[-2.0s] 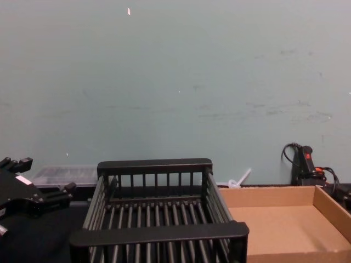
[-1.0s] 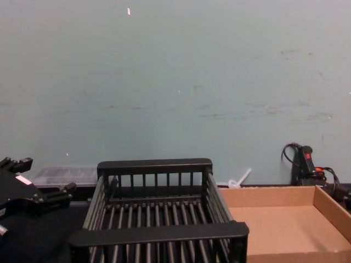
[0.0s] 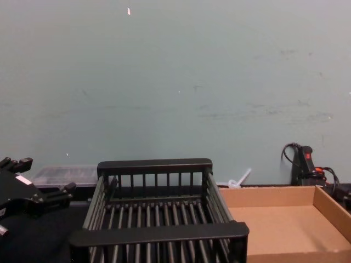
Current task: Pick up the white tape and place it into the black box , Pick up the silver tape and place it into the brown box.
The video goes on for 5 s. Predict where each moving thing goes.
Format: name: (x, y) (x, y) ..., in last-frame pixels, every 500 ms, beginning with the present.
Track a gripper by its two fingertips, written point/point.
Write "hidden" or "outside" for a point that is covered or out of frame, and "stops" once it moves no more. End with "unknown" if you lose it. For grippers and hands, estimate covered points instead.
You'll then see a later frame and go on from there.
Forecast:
right gripper: (346, 201)/(350, 180) (345, 201)/(350, 180) (341, 202)/(350, 181) (326, 209)/(350, 187) (317, 252)/(350, 225) outside outside outside outside outside outside

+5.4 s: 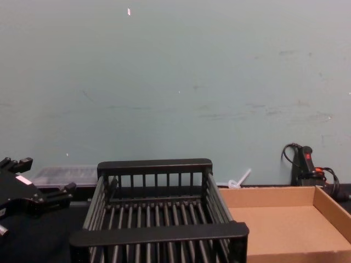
silver tape roll: hidden hidden hidden (320, 203) (307, 175) (283, 175) (272, 198) (273, 219) (274, 224) stops
right gripper: outside outside outside (326, 187)/(336, 181) (314, 161)/(322, 156) (288, 162)/(296, 158) (276, 186)/(284, 182) (273, 192)/(284, 186) (265, 194)/(290, 183) (262, 195)/(293, 181) (261, 194)/(297, 178)

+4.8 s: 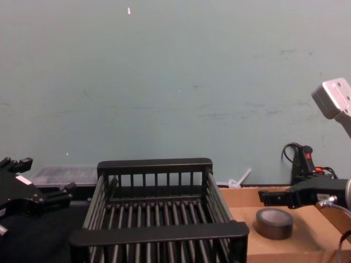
right gripper: (261, 196)/(295, 180) (263, 191)/(299, 175) (277, 215)/(310, 193) (291, 240)/(321, 211) (295, 259)/(323, 228) (259, 261)/(285, 240) (223, 262)/(247, 253) outside outside outside outside

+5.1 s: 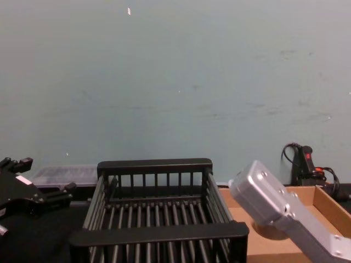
white tape roll: hidden hidden hidden hidden hidden (184, 239) (187, 212) (191, 168) (186, 175) (180, 182) (175, 189)
right gripper: outside outside outside outside outside (192, 213)/(197, 205) (197, 190)/(202, 183) (205, 152)/(211, 147) (199, 160)/(205, 155) (194, 167)/(199, 163) (188, 175)/(194, 171)

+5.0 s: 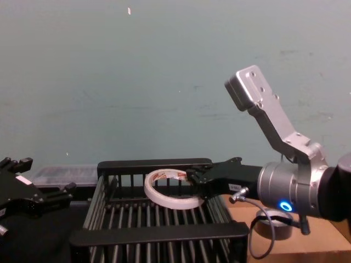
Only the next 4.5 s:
white tape roll: (175, 189) (178, 219) stops
right gripper: (188, 175)/(194, 171) (180, 179)/(200, 168) (173, 182)/(204, 164) (171, 183)/(206, 162) (193, 172)/(228, 152) (237, 154)/(276, 140) (289, 167)/(331, 151) (302, 178)/(345, 161) (306, 187)/(348, 171) (309, 195)/(350, 178)

